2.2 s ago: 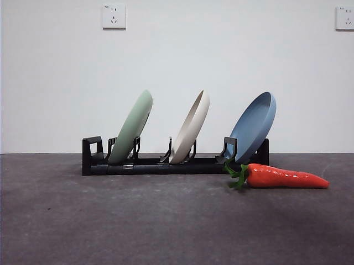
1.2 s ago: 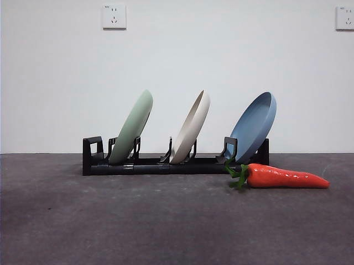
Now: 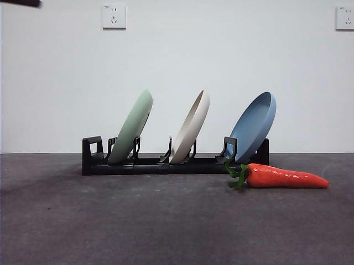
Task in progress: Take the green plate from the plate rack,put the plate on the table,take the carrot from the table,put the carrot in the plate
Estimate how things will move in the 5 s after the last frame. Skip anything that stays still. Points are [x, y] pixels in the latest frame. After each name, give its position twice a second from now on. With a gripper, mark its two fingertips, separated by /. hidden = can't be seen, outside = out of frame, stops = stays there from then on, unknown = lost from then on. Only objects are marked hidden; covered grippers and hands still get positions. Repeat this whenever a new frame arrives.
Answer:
green plate: [131, 127] [131, 127] [131, 127] [131, 124] [131, 91] [134, 79] [153, 170] [171, 197] stops
left gripper: [40, 4]/[65, 0] [121, 75]/[150, 59] [134, 114]/[159, 110] [141, 106]/[146, 107] [144, 68]/[148, 71] [151, 56]/[153, 61] [164, 174]/[169, 176] [182, 207]/[194, 194] [188, 111]/[214, 115] [176, 6]/[207, 0] outside
right gripper: outside outside outside outside outside outside outside outside [276, 105]/[303, 114] [254, 165]/[264, 161] [259, 184]/[266, 174]

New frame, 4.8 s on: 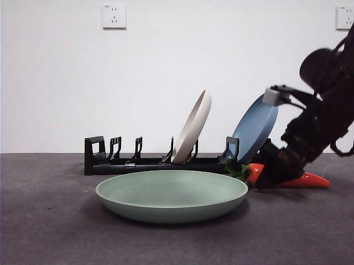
orange carrot with green leaves: [277, 177] [274, 171] [199, 135] [177, 176] [171, 183] [164, 184] stops
left gripper: outside outside [103, 39]/[142, 24] [99, 42]/[137, 29] [99, 42]/[137, 29] [99, 42]/[137, 29] [105, 44]/[139, 26] [106, 46]/[122, 36] [108, 44]/[117, 39] [110, 41]/[115, 38] outside
right gripper: [256, 188]/[264, 177] [261, 179]/[266, 170] [185, 143]/[199, 138] [164, 185]/[180, 180] [158, 192]/[183, 187] [175, 94]/[220, 113] [301, 8]/[342, 70] outside outside outside outside

